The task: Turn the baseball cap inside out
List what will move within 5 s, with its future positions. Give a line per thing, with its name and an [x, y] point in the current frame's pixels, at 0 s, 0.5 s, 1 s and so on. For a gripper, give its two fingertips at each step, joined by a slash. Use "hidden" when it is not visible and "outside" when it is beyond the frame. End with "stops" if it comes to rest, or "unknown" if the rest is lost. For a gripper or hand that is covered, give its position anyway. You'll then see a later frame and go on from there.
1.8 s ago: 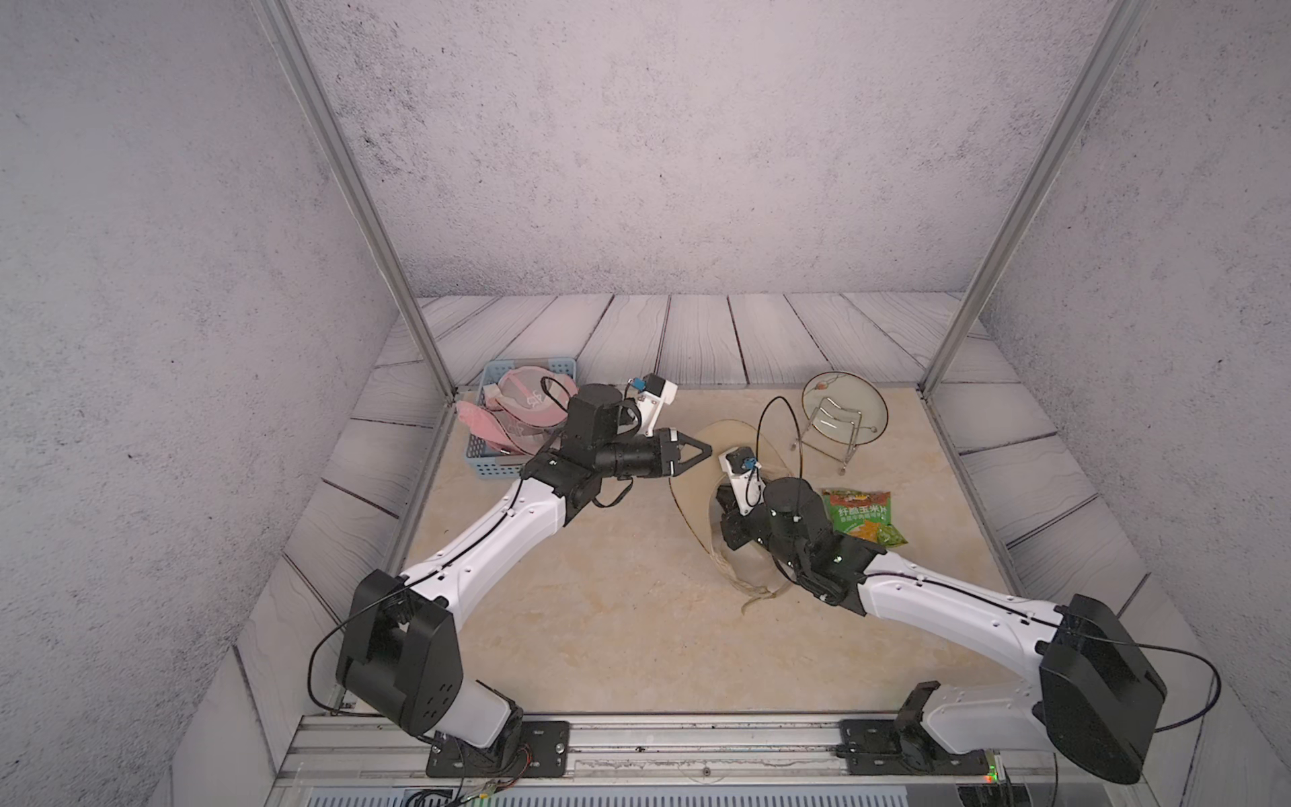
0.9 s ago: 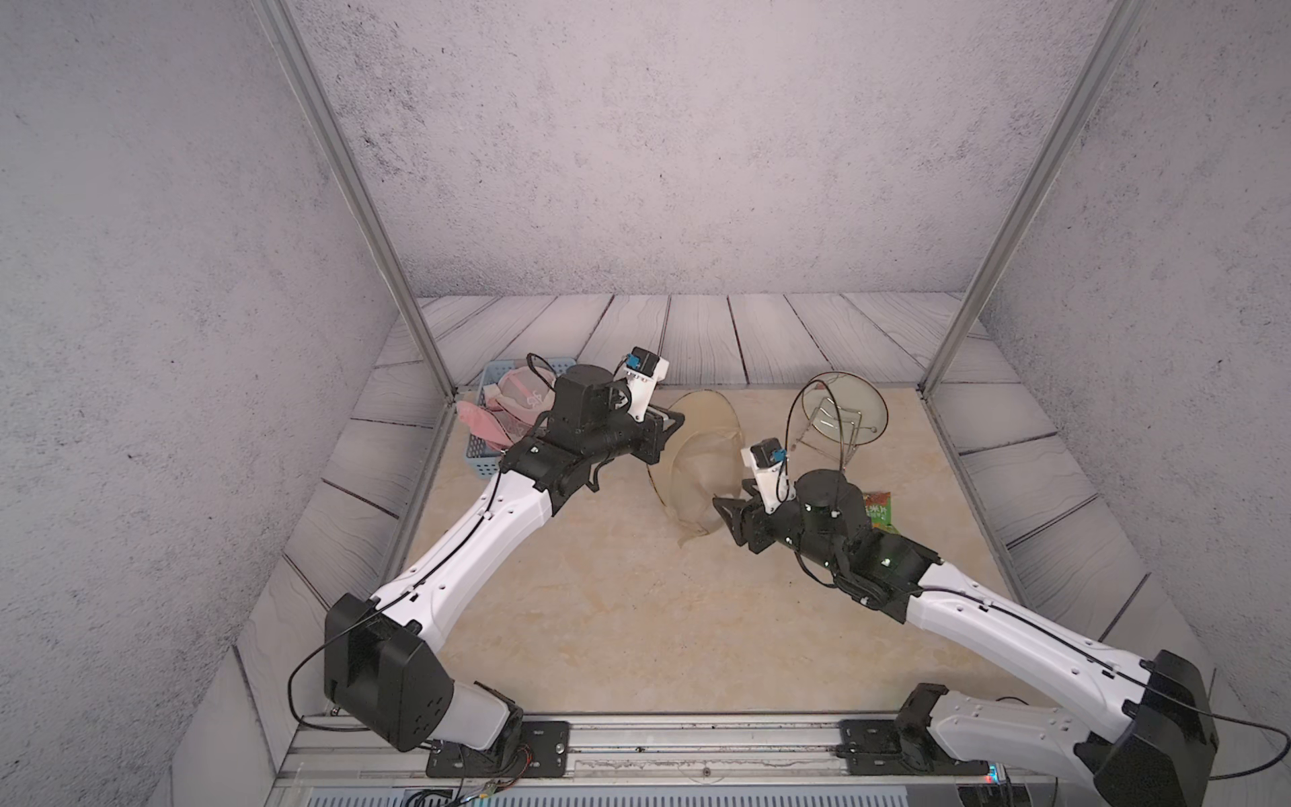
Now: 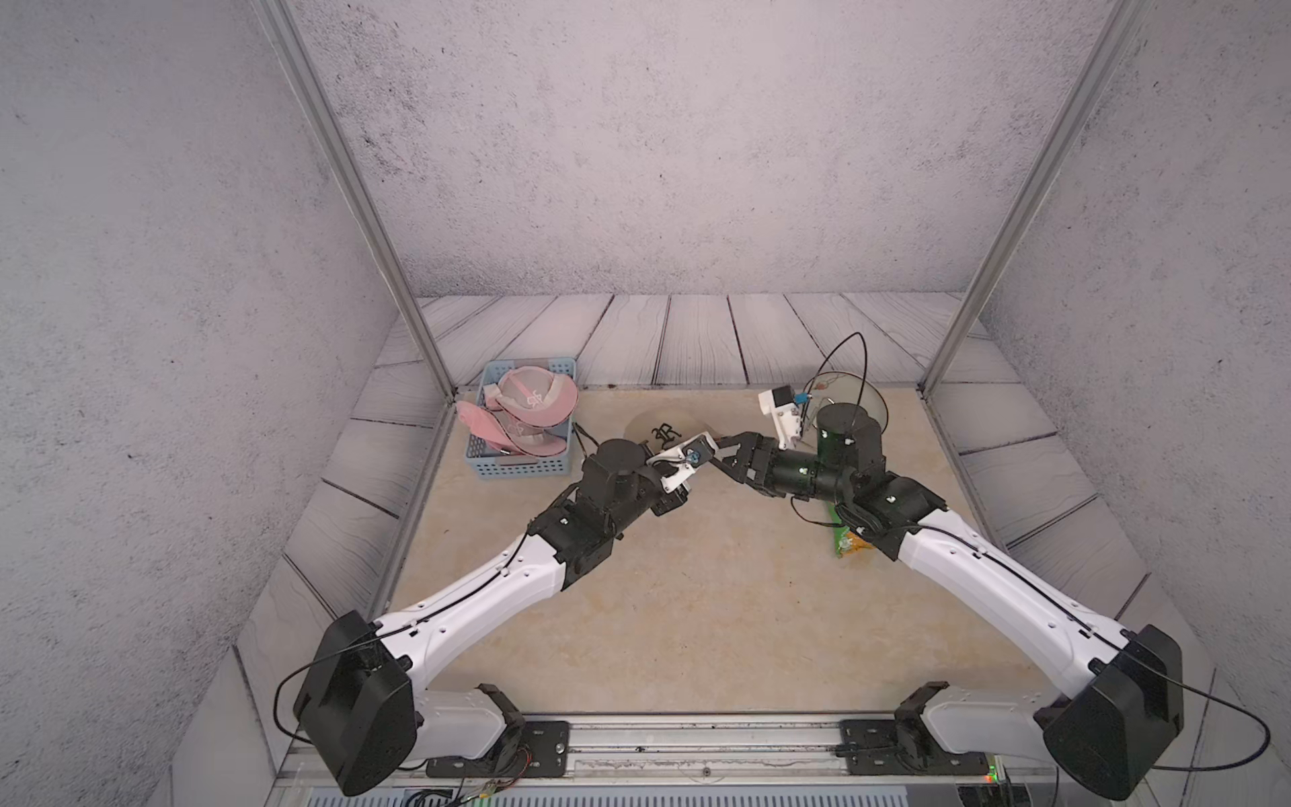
robot's left gripper: [688, 449]/[690, 451] [699, 460]/[700, 462] [688, 442]/[710, 479] [614, 443]/[662, 473] [604, 466]/[653, 490] [608, 473]/[657, 497] [547, 445]/[601, 449] [504, 440]/[550, 430] [491, 446]/[520, 434] [502, 434]/[505, 433] [489, 399]/[492, 398]
robot's right gripper: [702, 451]/[722, 462] [705, 445]/[717, 458] [702, 452]/[704, 453] [703, 449]/[704, 450] [691, 422]/[691, 423] [698, 448]/[712, 457] [731, 448]/[762, 454] [753, 464]/[786, 463] [755, 473]/[788, 470] stops

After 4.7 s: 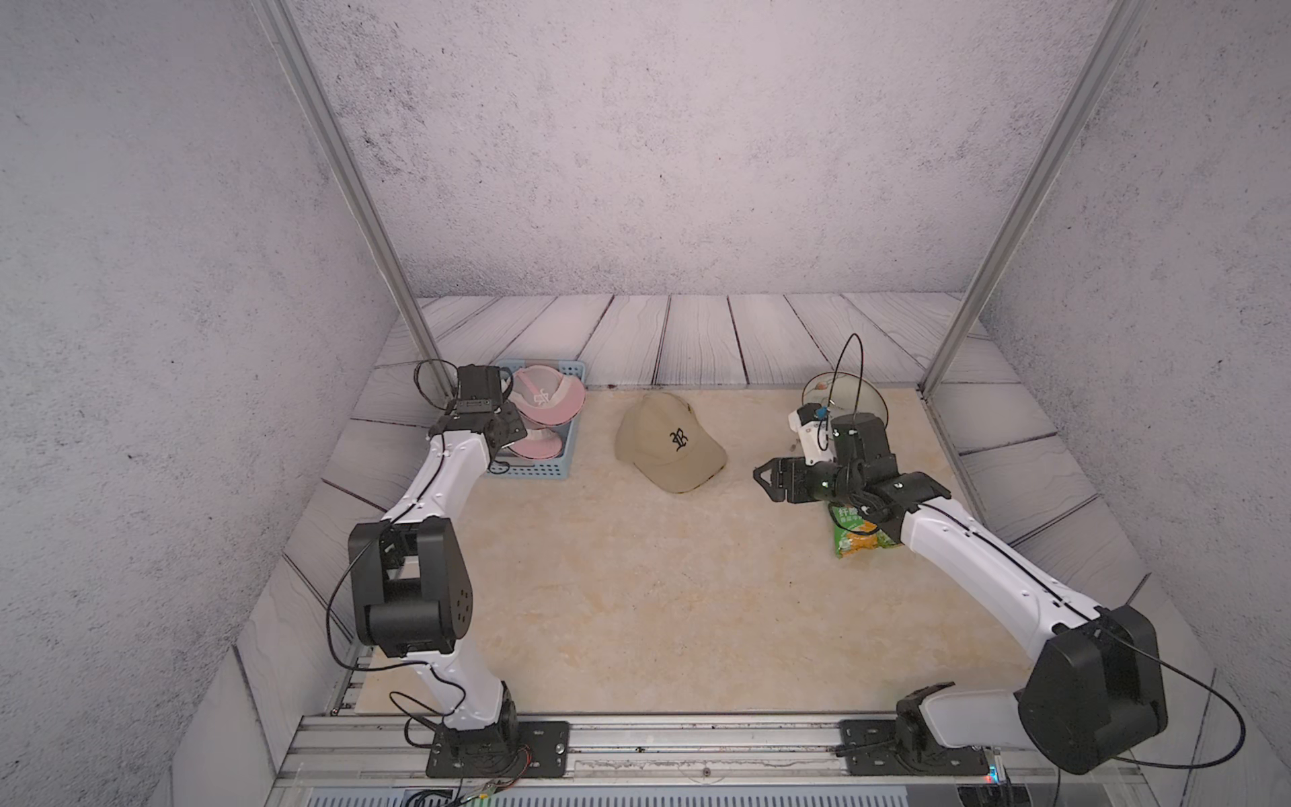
pink baseball cap: [514, 428] [508, 393] [504, 347] [654, 391] [686, 447] [699, 464] [714, 486] [720, 506] [720, 536] [724, 544] [714, 515]
robot's left gripper: [498, 429]/[501, 428] [483, 389]/[486, 388] [481, 364]/[484, 363] [606, 404]/[608, 402] [645, 456]/[646, 455] [654, 472]/[655, 470] [658, 462]/[671, 455] [638, 418]/[668, 452] [667, 449]/[675, 503] [695, 504]/[693, 533] [687, 499]/[689, 501]
robot's right gripper: [754, 474]/[786, 472] [752, 475]/[783, 472] [750, 472]/[778, 466] [736, 504]/[756, 474] [732, 504]/[754, 460] [725, 514]/[745, 468] [726, 510]/[726, 508] [728, 501]/[729, 498] [723, 532]/[723, 529] [722, 532]/[722, 529] [740, 502]/[758, 481]

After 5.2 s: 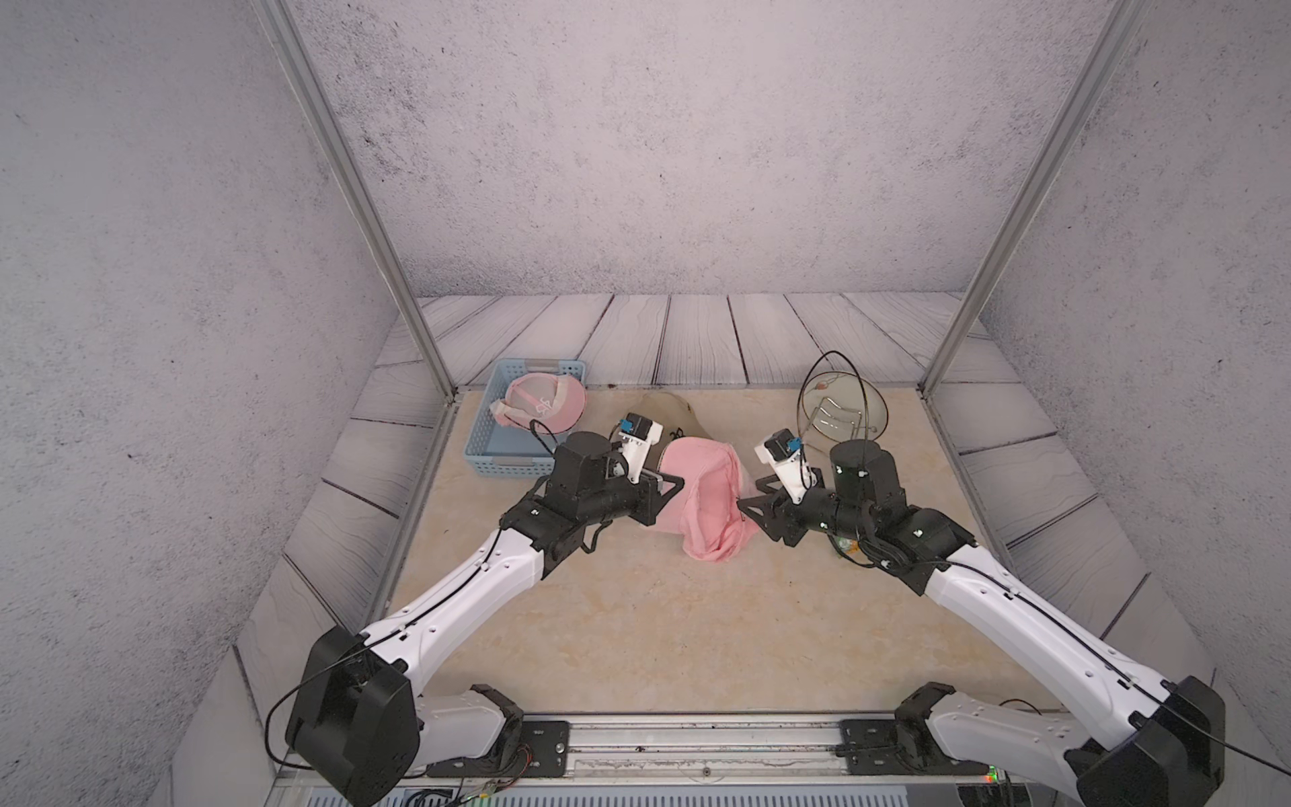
pink baseball cap: [706, 498] [711, 525] [709, 536] [706, 535] [707, 548] [711, 553] [704, 553] [688, 552] [685, 541] [668, 515] [681, 502]
robot's left gripper: [681, 483]/[683, 483] [687, 507]/[688, 506] [680, 517]/[682, 517] [672, 525]/[674, 524] [677, 533]/[678, 533] [680, 535]/[682, 534] [682, 533]/[684, 533] [646, 532]/[647, 532] [645, 532]/[647, 531] [631, 490]/[632, 488] [636, 492]/[636, 490]
robot's right gripper: [737, 505]/[755, 486] [709, 546]/[724, 537] [705, 553]/[721, 547] [727, 550]/[740, 546] [736, 545]/[752, 541] [718, 558]/[738, 552] [719, 553]/[721, 552] [729, 527]/[731, 526] [745, 530]/[747, 530] [740, 549]/[757, 529] [700, 556]/[720, 521]

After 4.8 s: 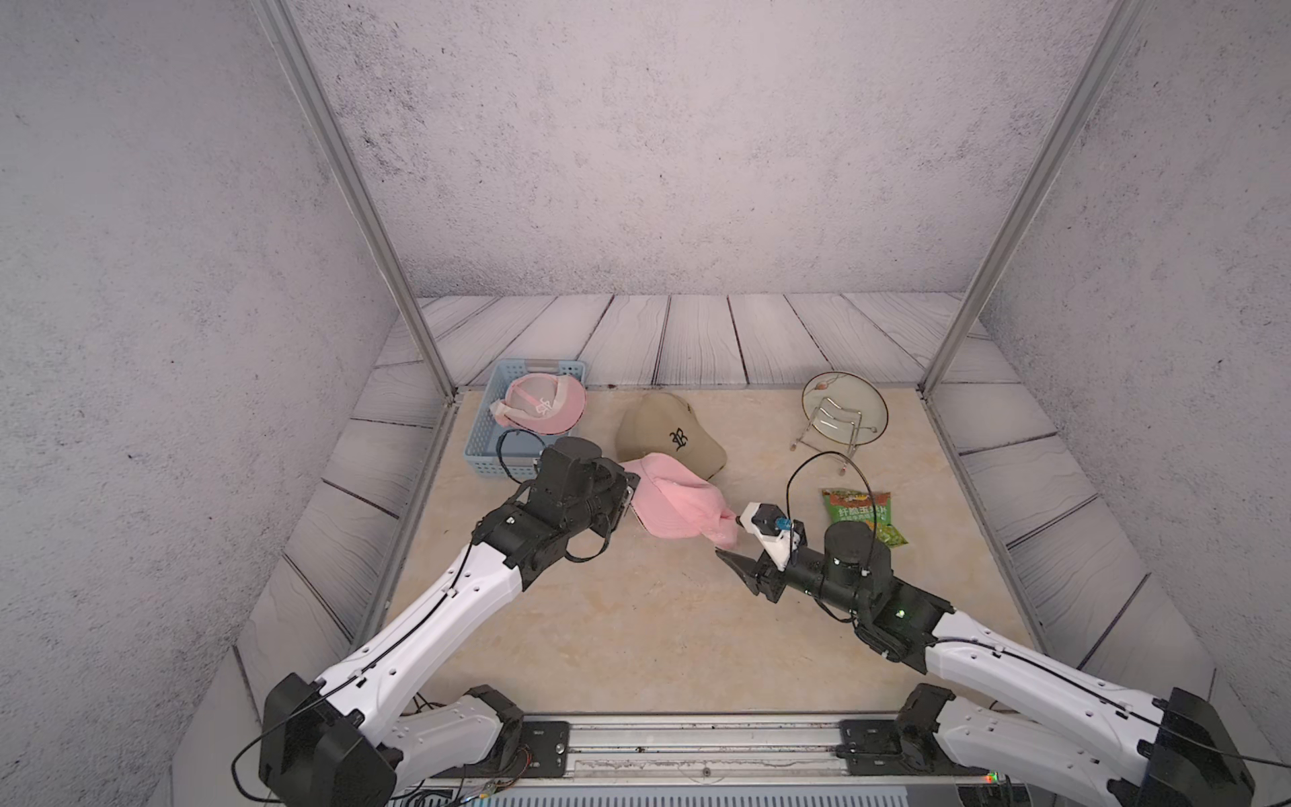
pink baseball cap: [680, 498] [684, 506] [688, 500] [693, 510] [698, 518] [698, 525] [693, 529] [690, 533] [689, 519] [688, 507] [694, 497]
robot's left gripper: [635, 481]/[636, 479] [637, 494]/[637, 491] [643, 489]/[643, 486] [615, 459]/[657, 442] [650, 460]/[686, 507] [687, 504]/[689, 508] [678, 500]/[679, 503] [673, 509]/[674, 511] [669, 494]/[670, 496] [665, 476]/[666, 478] [660, 468]/[662, 469]
robot's right gripper: [716, 553]/[735, 522] [690, 565]/[707, 529] [696, 520]/[700, 515] [718, 508]/[720, 505] [736, 518]/[738, 515] [736, 530]/[738, 527] [736, 533]/[748, 516] [744, 531]/[753, 518] [747, 497]/[748, 496] [745, 477]/[747, 477] [762, 496]/[770, 494]

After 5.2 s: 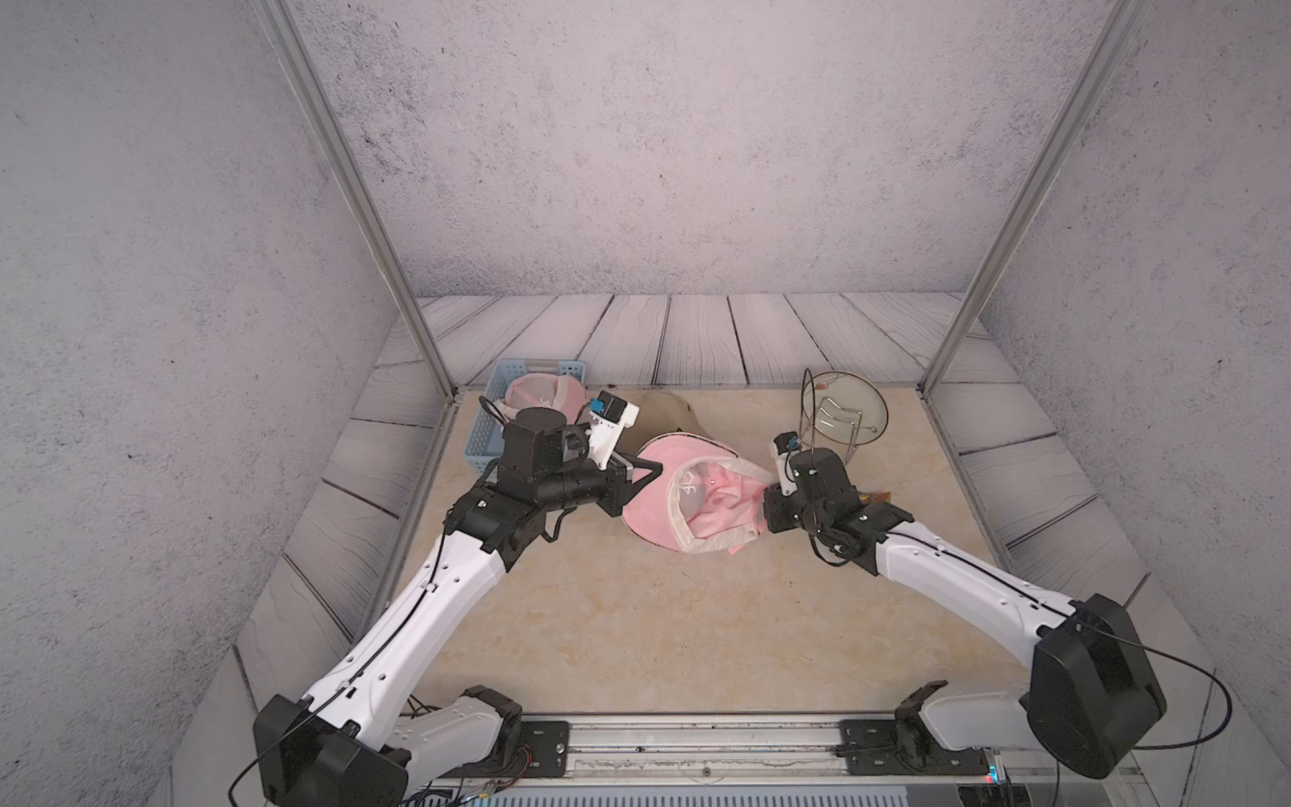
pink baseball cap: [698, 492] [699, 483] [700, 475] [704, 474] [709, 476] [719, 483] [727, 500] [736, 514] [743, 509] [734, 500] [734, 501]
robot's left gripper: [657, 465]/[659, 466] [659, 455]/[660, 455] [656, 459]/[657, 458] [656, 458]/[658, 457] [663, 452]/[665, 452] [681, 447]/[683, 448] [688, 463]/[690, 466] [709, 466]/[711, 467] [717, 463]/[718, 463] [697, 457]/[699, 458] [693, 459]/[695, 459]
robot's right gripper: [769, 494]/[775, 493] [759, 515]/[795, 505] [751, 544]/[778, 517] [733, 555]/[756, 522] [728, 544]/[730, 540] [711, 557]/[711, 556] [720, 569]/[732, 546] [731, 508]/[731, 507] [725, 496]/[726, 495] [759, 516]/[764, 513] [752, 519]/[762, 513]

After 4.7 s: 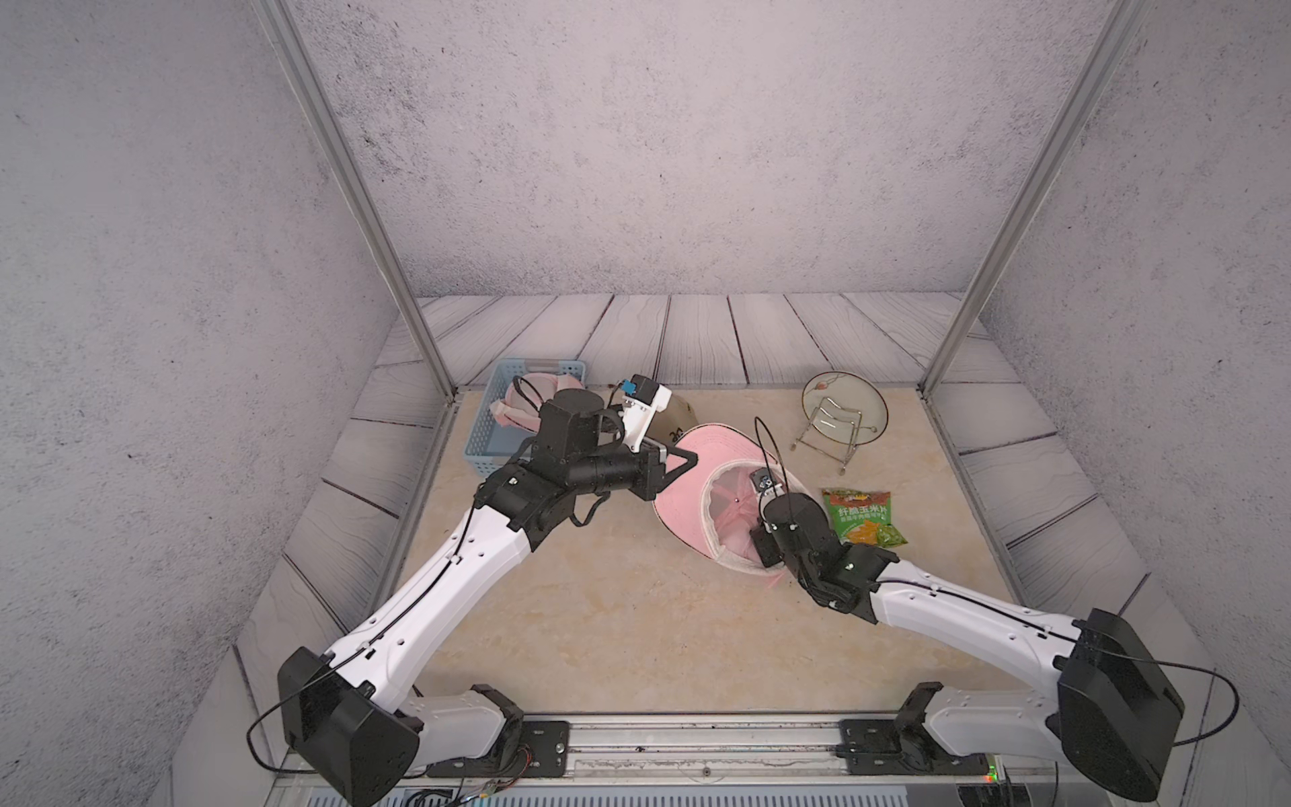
pink baseball cap: [732, 498] [735, 504] [735, 512] [734, 521] [731, 513] [708, 498] [690, 480] [680, 468] [679, 456] [670, 439] [660, 458]
robot's left gripper: [693, 458]/[695, 459] [700, 456]/[702, 457] [695, 452]/[697, 453] [701, 475]/[702, 475] [696, 469]/[698, 470] [678, 460]/[680, 461] [655, 438]/[657, 439] [675, 455]/[677, 457] [690, 457]/[692, 460] [689, 464]/[692, 467] [646, 443]/[690, 481]
robot's right gripper: [765, 512]/[772, 509] [729, 524]/[734, 520] [726, 536]/[729, 533] [745, 491]/[745, 491] [781, 488]/[782, 488] [746, 494]/[771, 485] [710, 476]/[737, 465] [689, 452]/[714, 454] [697, 439]/[718, 447] [700, 451]/[704, 453] [715, 483]/[717, 483]

